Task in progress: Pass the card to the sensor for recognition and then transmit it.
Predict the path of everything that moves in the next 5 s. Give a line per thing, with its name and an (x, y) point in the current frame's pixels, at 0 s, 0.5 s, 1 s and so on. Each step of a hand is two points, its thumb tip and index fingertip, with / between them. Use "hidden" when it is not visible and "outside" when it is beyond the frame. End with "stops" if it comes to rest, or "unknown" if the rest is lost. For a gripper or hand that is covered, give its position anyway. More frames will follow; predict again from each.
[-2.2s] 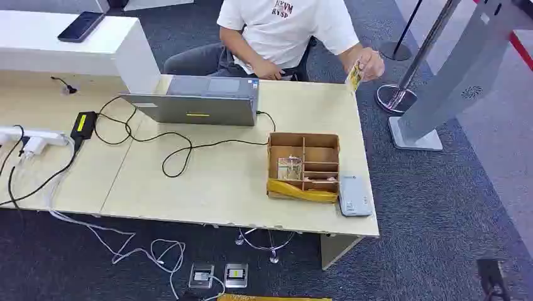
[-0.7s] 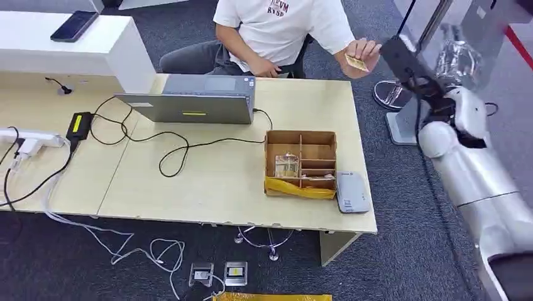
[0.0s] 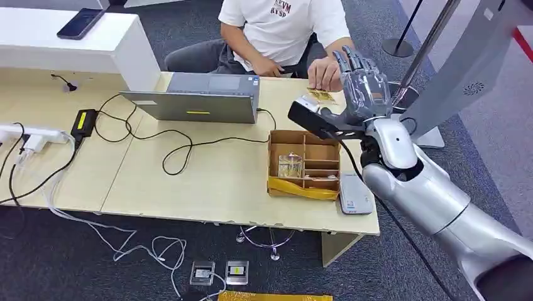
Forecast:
yellow printed card: (321, 96) (323, 106) (329, 106) (334, 106) hidden hidden hidden hidden hidden hidden hidden
robot hand: (323, 111)/(336, 52) (322, 110)/(329, 66) (331, 98)/(335, 87) (329, 103)/(332, 96) (371, 130)/(377, 120) (389, 155)/(395, 147) (376, 178)/(382, 168) (364, 182)/(366, 175) (355, 184)/(359, 176) (349, 184)/(353, 176) (354, 154)/(358, 144)
human hand on the right: (314, 85)/(311, 88) (314, 100)/(310, 108) (323, 101)/(316, 111) (335, 104)/(328, 109) (316, 112)/(309, 117) (316, 113)/(312, 121) (316, 115)/(312, 123) (316, 116)/(312, 124) (317, 116)/(313, 125) (318, 116)/(314, 126) (321, 109)/(320, 120)

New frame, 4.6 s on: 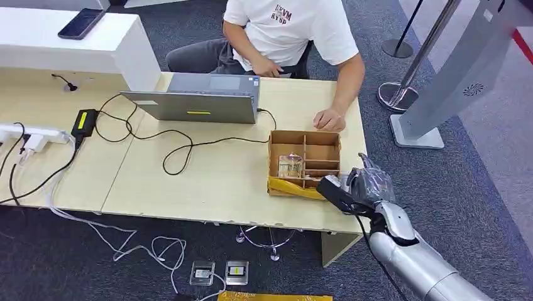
robot hand: (348, 185)/(351, 176) (356, 146)/(359, 136) (364, 108)/(367, 96) (360, 95)/(362, 82) (353, 101)/(356, 86) (335, 132)/(332, 95) (320, 159)/(314, 105) (319, 170)/(319, 118) (318, 181)/(324, 132) (318, 188)/(321, 140) (319, 192)/(321, 146)
human hand on the right: (318, 116)/(314, 126) (321, 108)/(322, 118) (324, 99)/(330, 111) (332, 101)/(340, 110) (341, 112)/(353, 114) (313, 108)/(317, 112) (291, 106)/(288, 112) (296, 111)/(291, 119) (300, 117)/(294, 127) stops

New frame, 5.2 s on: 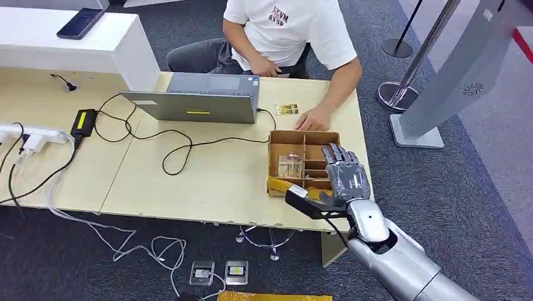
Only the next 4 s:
brownish card: (321, 178) (321, 178) (322, 176) (320, 174) (329, 157) (354, 120) (367, 93) (352, 64) (356, 77)
robot hand: (321, 193)/(323, 148) (324, 193)/(325, 151) (327, 180)/(329, 170) (325, 176)/(326, 166) (335, 159)/(337, 148) (361, 122)/(366, 109) (375, 94)/(381, 80) (360, 64)/(364, 48) (360, 78)/(362, 62)
human hand on the right: (301, 119)/(295, 129) (301, 119)/(295, 129) (301, 119)/(295, 129) (301, 119)/(295, 129) (306, 112)/(300, 123) (318, 94)/(312, 106) (365, 87)/(366, 100) (346, 72)/(357, 78) (351, 82)/(358, 91)

